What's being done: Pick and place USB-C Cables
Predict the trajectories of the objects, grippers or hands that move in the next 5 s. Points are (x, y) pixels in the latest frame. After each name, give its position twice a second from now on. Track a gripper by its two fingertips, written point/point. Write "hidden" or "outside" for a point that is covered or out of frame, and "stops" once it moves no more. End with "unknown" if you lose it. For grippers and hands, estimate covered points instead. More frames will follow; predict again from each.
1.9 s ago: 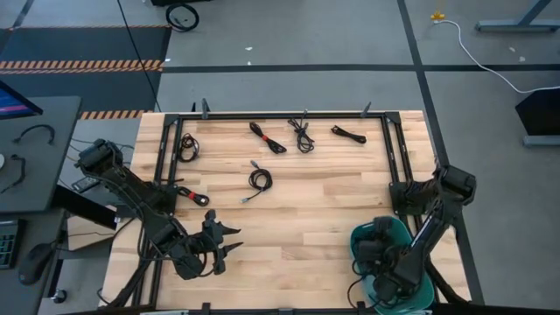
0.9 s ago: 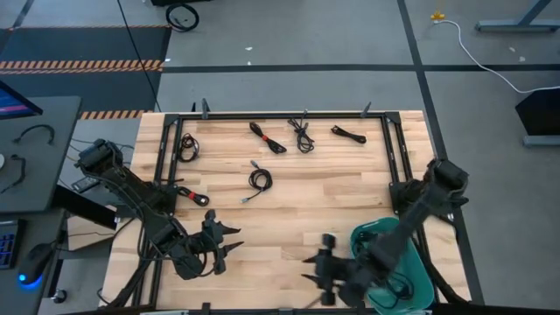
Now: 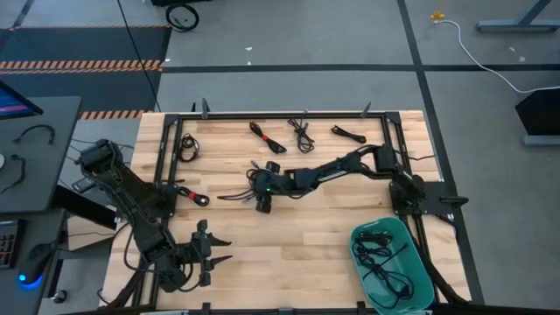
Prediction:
coiled black cable with silver plugs: (259, 181) (263, 186) (308, 252) (339, 275) (361, 270) (383, 265) (383, 265) hidden hidden (382, 264) (382, 264)
robot's left gripper: (231, 245)/(232, 256) (230, 243)/(232, 254) (230, 239)/(232, 250) (230, 237)/(232, 248) (230, 235)/(232, 246) (230, 235)/(233, 246) (230, 235)/(233, 246) (230, 234)/(233, 245) (218, 216)/(220, 226) (195, 196)/(197, 205) (194, 193)/(194, 202)
robot's right gripper: (253, 193)/(256, 182) (264, 196)/(264, 194) (297, 263)/(296, 261) (365, 290)/(365, 288) (377, 255)/(378, 253) (382, 253)/(385, 247) (390, 256)/(394, 249) (329, 257)/(332, 248) (283, 259)/(284, 250) (274, 266)/(275, 258) (280, 279)/(280, 270)

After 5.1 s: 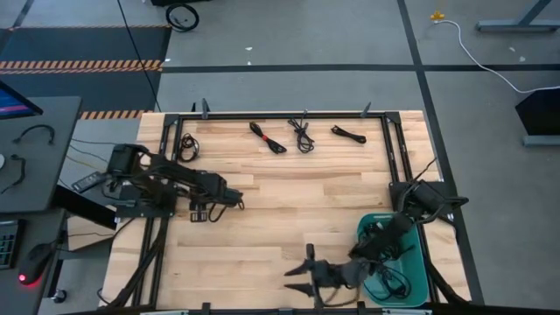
black cable with red tie: hidden hidden (280, 241) (283, 246) (285, 249) (302, 258) hidden hidden hidden hidden hidden
robot's left gripper: (193, 193)/(193, 201) (205, 198)/(205, 202) (271, 231)/(270, 236) (287, 246)/(286, 253) (287, 246)/(285, 253) (261, 233)/(261, 243) (255, 234)/(255, 243) (254, 235)/(255, 243) (254, 233)/(255, 242) (255, 233)/(255, 242) (255, 215)/(258, 223)
robot's right gripper: (284, 286)/(283, 276) (312, 293)/(313, 281) (305, 278)/(307, 268) (285, 257)/(290, 243) (277, 251)/(280, 242) (307, 260)/(307, 257) (388, 245)/(389, 242) (395, 260)/(395, 257) (399, 275)/(398, 268) (400, 265)/(402, 254) (316, 264)/(318, 253)

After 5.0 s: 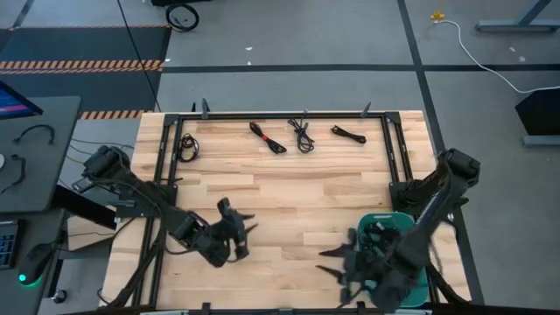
small coiled black cable: (187, 147) (187, 147) (187, 147) (188, 149) (201, 163) (237, 217) (249, 242) (250, 242) (252, 242) (257, 239) (289, 242)
robot's left gripper: (255, 215)/(258, 223) (213, 161)/(219, 165) (191, 141)/(205, 147) (189, 147)/(200, 149) (215, 163)/(216, 163) (247, 235)/(247, 237) (246, 252)/(246, 253) (247, 252)/(246, 254) (251, 251)/(250, 252) (256, 245)/(255, 248) (235, 222)/(235, 229)
robot's right gripper: (316, 264)/(318, 253) (278, 274)/(279, 263) (278, 283)/(279, 272) (281, 288)/(281, 276) (285, 283)/(286, 272) (289, 274)/(291, 263) (258, 247)/(258, 230) (255, 245)/(253, 228) (254, 246)/(252, 228) (253, 233)/(252, 228) (290, 242)/(291, 239)

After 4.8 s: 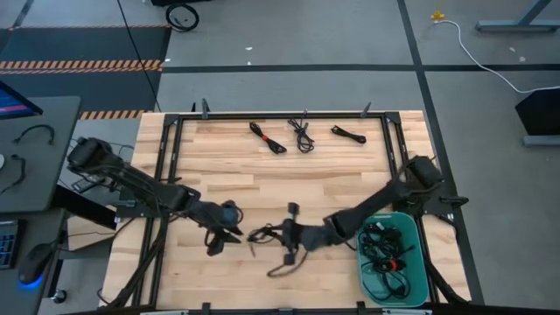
small coiled black cable: (260, 236) (332, 252) (377, 263) (382, 269) (388, 275) stops
black cable with red tie: (268, 138) (268, 138) (268, 138) (268, 138) (268, 138) (268, 138) (268, 138) (267, 138) (262, 136) hidden (271, 249)
robot's left gripper: (242, 235)/(241, 242) (237, 215)/(238, 222) (236, 217)/(237, 225) (236, 217)/(238, 224) (237, 217)/(238, 224) (242, 189)/(246, 195) (260, 149)/(263, 160) (280, 146)/(280, 156) (267, 153)/(267, 154) (275, 203)/(275, 204) (264, 249)/(263, 250)
robot's right gripper: (265, 232)/(266, 230) (350, 251)/(351, 248) (400, 258)/(401, 256) (395, 269)/(397, 261) (384, 265)/(388, 255) (307, 239)/(310, 229) (283, 266)/(284, 257) (296, 278)/(297, 267) (304, 279)/(306, 268) (305, 279)/(307, 268) (279, 272)/(280, 257)

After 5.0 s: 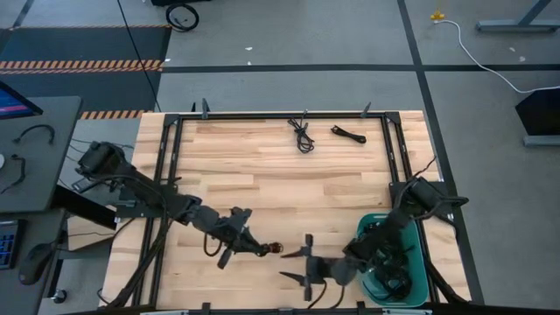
black cable with red tie: (271, 249) (275, 251) (279, 253) (319, 242) (354, 234) (369, 234) hidden hidden hidden hidden (386, 234)
robot's left gripper: (264, 249)/(263, 250) (264, 247)/(264, 247) (267, 239)/(266, 243) (257, 231)/(257, 240) (256, 232)/(255, 241) (255, 232)/(255, 240) (255, 232)/(255, 240) (255, 232)/(255, 240) (257, 230)/(257, 239) (288, 164)/(290, 170) (312, 151)/(314, 163)
robot's right gripper: (279, 272)/(280, 257) (261, 247)/(266, 233) (264, 248)/(265, 244) (325, 256)/(325, 252) (378, 239)/(378, 236) (390, 238)/(390, 231) (391, 237)/(392, 230) (386, 234)/(386, 234) (386, 233)/(386, 233) (326, 260)/(326, 260) (335, 287)/(335, 286)

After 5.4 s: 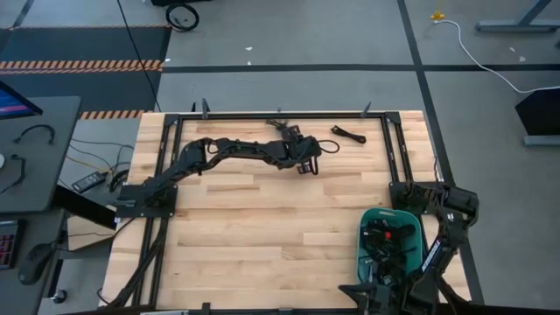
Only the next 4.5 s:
loosely bundled black cable: (285, 130) (279, 130) (279, 130) (275, 131) (269, 133) (287, 190) (284, 227) (276, 234) (270, 232) (292, 246)
robot's left gripper: (301, 139)/(304, 147) (302, 156)/(302, 156) (297, 144)/(299, 149) (287, 129)/(295, 138) (285, 141)/(285, 142) (301, 201)/(301, 201) (285, 241)/(285, 242) (263, 239)/(263, 239) (259, 234)/(259, 235) (258, 227)/(259, 236)
robot's right gripper: (339, 286)/(339, 286) (336, 285)/(336, 285) (336, 285)/(336, 285) (334, 284)/(334, 284) (334, 286)/(334, 286) (341, 287)/(341, 286) (308, 272)/(309, 269) (281, 245)/(289, 228) (260, 234)/(265, 219) (280, 247)/(281, 243)

